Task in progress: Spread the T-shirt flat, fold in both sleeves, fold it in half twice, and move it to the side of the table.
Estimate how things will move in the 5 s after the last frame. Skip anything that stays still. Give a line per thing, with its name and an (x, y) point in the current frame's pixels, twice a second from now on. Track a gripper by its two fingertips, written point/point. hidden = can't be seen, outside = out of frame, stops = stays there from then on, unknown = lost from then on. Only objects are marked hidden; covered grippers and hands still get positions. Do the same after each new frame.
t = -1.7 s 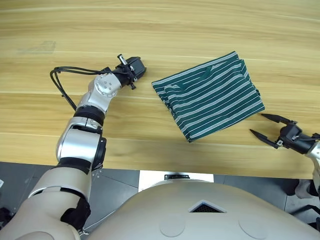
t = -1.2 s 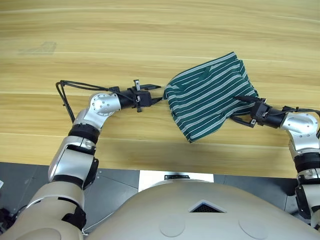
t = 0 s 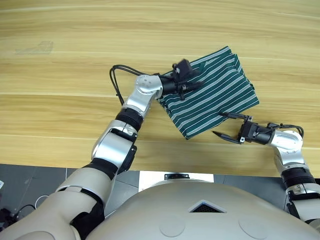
green striped T-shirt: (205, 92) (200, 85) (176, 96) (179, 126) (179, 119) (178, 118) (181, 107) (190, 97) (186, 97) (182, 98) (181, 98)
left gripper: (200, 71)/(205, 83) (193, 71)/(198, 75) (164, 87)/(171, 87) (167, 118)/(173, 118) (146, 79)/(154, 79) (121, 68)/(128, 67) (116, 50)/(121, 46) (135, 59)/(141, 56) (145, 65)/(152, 63) (150, 59)/(157, 58) (145, 56)/(152, 54)
right gripper: (212, 131)/(219, 113) (209, 135)/(215, 118) (209, 136)/(216, 119) (205, 134)/(211, 116) (211, 128)/(218, 110) (222, 100)/(235, 81) (192, 95)/(202, 79) (199, 86)/(209, 68) (193, 86)/(199, 68) (186, 87)/(187, 71) (208, 57)/(228, 41)

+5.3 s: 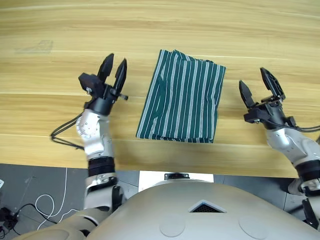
green striped T-shirt: (182, 98) (182, 98) (182, 98) (182, 99) (183, 99) (186, 99) (189, 98) (189, 97) stops
left gripper: (113, 53)/(126, 58) (120, 112)/(119, 102) (123, 125)/(125, 116) (134, 130)/(138, 113) (146, 125)/(150, 108) (157, 128)/(161, 111) (166, 130)/(170, 114) (166, 130)/(170, 114) (166, 130)/(171, 113) (169, 130)/(174, 113) (171, 130)/(176, 113)
right gripper: (241, 80)/(261, 67) (237, 107)/(243, 93) (226, 114)/(231, 100) (219, 134)/(221, 122) (206, 141)/(208, 128) (204, 140)/(204, 127) (202, 138)/(201, 126) (203, 135)/(201, 127) (219, 134)/(219, 126) (227, 128)/(228, 120) (225, 126)/(225, 115)

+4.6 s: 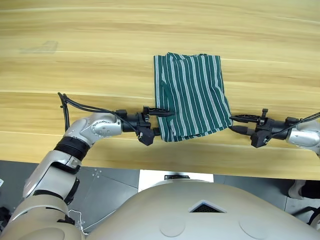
green striped T-shirt: (191, 96) (191, 96) (190, 96) (190, 95) (190, 95) (190, 94) (189, 92) (183, 92) (180, 107) (173, 98) (167, 83)
left gripper: (170, 130)/(175, 113) (171, 130)/(176, 113) (173, 130)/(178, 113) (174, 129)/(179, 114) (176, 127)/(180, 117) (177, 125)/(181, 119) (177, 120)/(179, 116) (170, 121)/(172, 118) (164, 137)/(165, 135) (163, 114)/(165, 113) (163, 103)/(165, 104)
right gripper: (228, 127)/(229, 118) (224, 126)/(224, 114) (219, 125)/(219, 109) (217, 124)/(217, 110) (217, 123)/(216, 113) (216, 123)/(215, 117) (215, 121)/(214, 116) (212, 119)/(211, 115) (211, 135)/(211, 131) (205, 114)/(208, 108) (197, 86)/(201, 80)

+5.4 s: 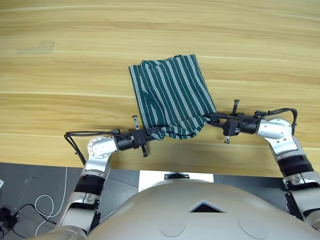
green striped T-shirt: (171, 97) (180, 130) (176, 103) (175, 94) (175, 86) (175, 86) (175, 86) (175, 86) (175, 86) (170, 79) (170, 76)
left gripper: (162, 130)/(163, 128) (162, 160)/(162, 157) (155, 97)/(158, 97) (163, 109)/(170, 113) (168, 115)/(180, 125) (164, 101)/(178, 121) (159, 95)/(174, 112) (156, 92)/(171, 106) (157, 89)/(172, 102) (160, 85)/(175, 98) (163, 85)/(177, 98)
right gripper: (204, 120)/(204, 116) (213, 158)/(213, 154) (198, 92)/(200, 86) (188, 67)/(199, 57) (184, 49)/(203, 35) (196, 62)/(216, 43) (188, 96)/(201, 76) (187, 107)/(198, 86) (177, 99)/(186, 79) (159, 77)/(169, 56) (175, 52)/(190, 43)

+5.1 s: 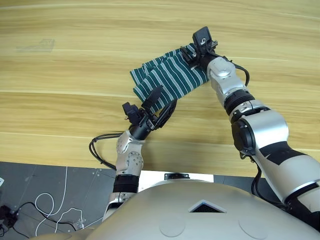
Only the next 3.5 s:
green striped T-shirt: (170, 76) (182, 74) (184, 95) (182, 103) (178, 103) (174, 103) (231, 56) (266, 54)
left gripper: (163, 86)/(178, 98) (158, 74)/(173, 91) (146, 83)/(162, 94) (143, 84)/(158, 93) (144, 79)/(159, 88) (146, 74)/(161, 84) (135, 80)/(150, 88) (122, 89)/(138, 94)
right gripper: (181, 47)/(195, 42) (203, 53)/(217, 51) (203, 88)/(220, 86) (198, 101)/(214, 96) (191, 101)/(201, 88) (183, 101)/(188, 80) (246, 63)/(262, 57) (277, 64)/(290, 62)

